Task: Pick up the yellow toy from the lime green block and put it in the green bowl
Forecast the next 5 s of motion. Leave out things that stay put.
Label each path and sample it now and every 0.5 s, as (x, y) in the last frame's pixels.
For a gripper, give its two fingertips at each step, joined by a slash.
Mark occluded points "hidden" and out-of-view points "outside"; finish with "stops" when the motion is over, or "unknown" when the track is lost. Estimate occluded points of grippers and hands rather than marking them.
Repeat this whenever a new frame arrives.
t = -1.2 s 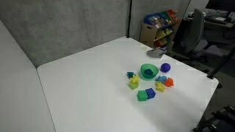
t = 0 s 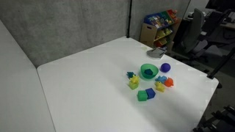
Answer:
yellow star toy: (134, 79) (134, 79) (134, 79) (134, 79) (135, 79) (135, 79) (136, 78) (141, 73) (145, 67) (148, 65) (147, 68)
black robot gripper: (198, 44)/(207, 42) (172, 51)/(182, 48) (150, 59)/(160, 55) (136, 68)/(146, 63) (132, 74)/(141, 69) (132, 77)/(139, 74) (133, 80)/(139, 77) (138, 74)/(143, 71) (143, 68)/(147, 65) (146, 62)/(152, 60) (147, 58)/(156, 55)

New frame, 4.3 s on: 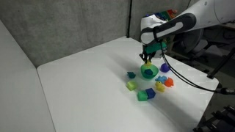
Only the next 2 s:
yellow star toy: (148, 63) (147, 67) (146, 71) stops
black robot gripper: (146, 63)/(150, 62) (147, 59)/(155, 56) (148, 55)/(159, 51) (156, 47)/(167, 43) (164, 39)/(175, 36)

